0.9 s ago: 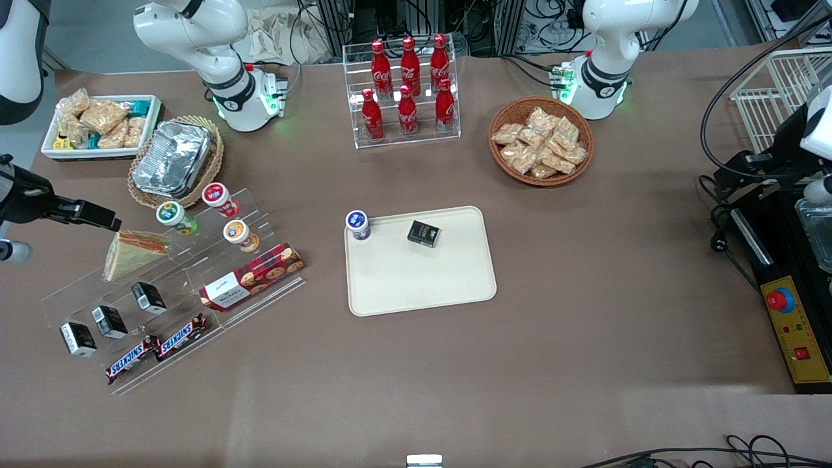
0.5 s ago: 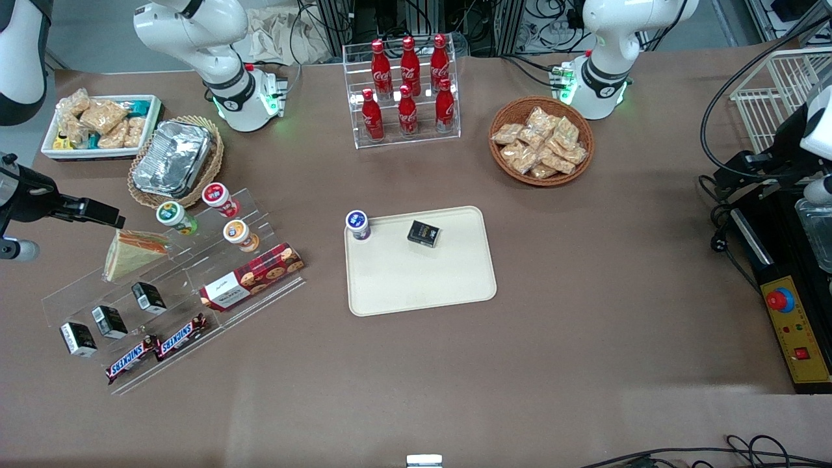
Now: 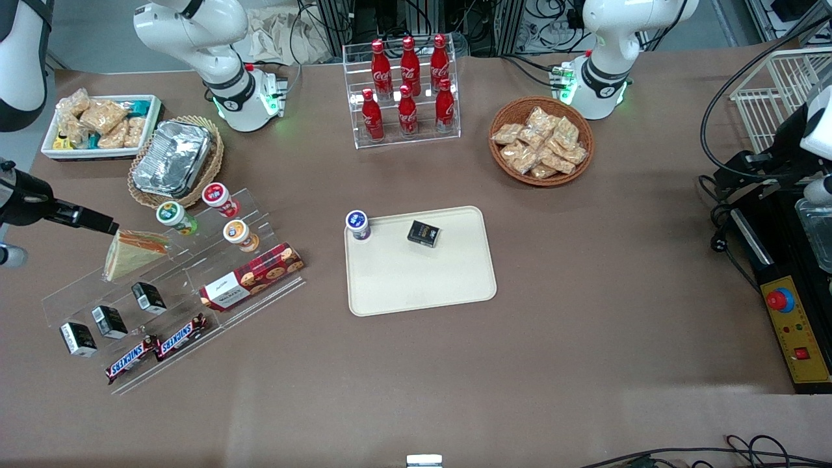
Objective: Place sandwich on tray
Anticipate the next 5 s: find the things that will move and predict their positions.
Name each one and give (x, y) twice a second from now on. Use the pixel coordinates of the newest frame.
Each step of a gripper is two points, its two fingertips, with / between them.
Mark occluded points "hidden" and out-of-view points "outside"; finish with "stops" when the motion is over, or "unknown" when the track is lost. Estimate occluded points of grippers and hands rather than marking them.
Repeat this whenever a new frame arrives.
triangular sandwich: (131, 252) (131, 252) (131, 252) (131, 252) (131, 252) (131, 252) (131, 252) (124, 258) (102, 269) (127, 264) (195, 267)
left gripper: (117, 230)/(118, 225) (78, 247)/(90, 238) (80, 260)/(96, 250) (99, 265)/(113, 256) (111, 267)/(124, 259) (120, 270)/(133, 263) (122, 270)/(136, 264) (114, 270)/(127, 264) (94, 276)/(108, 269) (126, 266)/(137, 259) (197, 256)/(208, 245)

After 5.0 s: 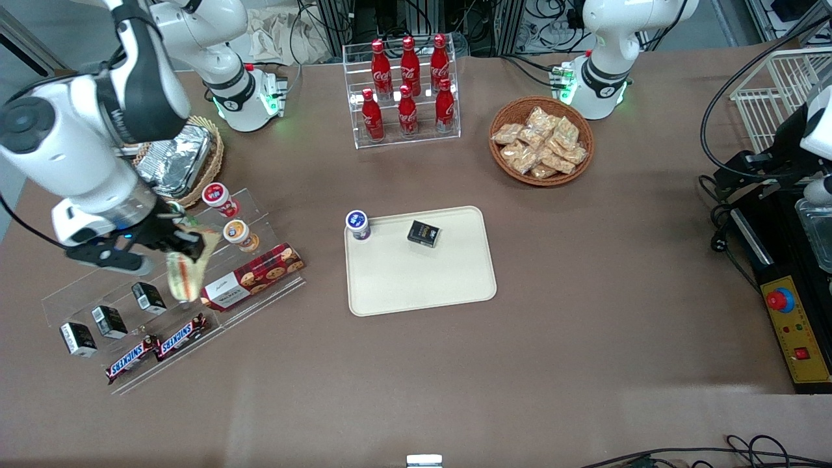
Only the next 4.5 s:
triangular sandwich: (190, 266) (261, 274) (332, 282) (383, 291) (410, 295) stops
left gripper: (192, 255)/(203, 244) (259, 267)/(270, 258) (325, 280)/(338, 271) (371, 291)/(384, 282) (397, 298)/(408, 287) (395, 300)/(407, 288) (398, 299)/(412, 287) (399, 307)/(415, 285) (319, 293)/(331, 269) (210, 270)/(215, 249)

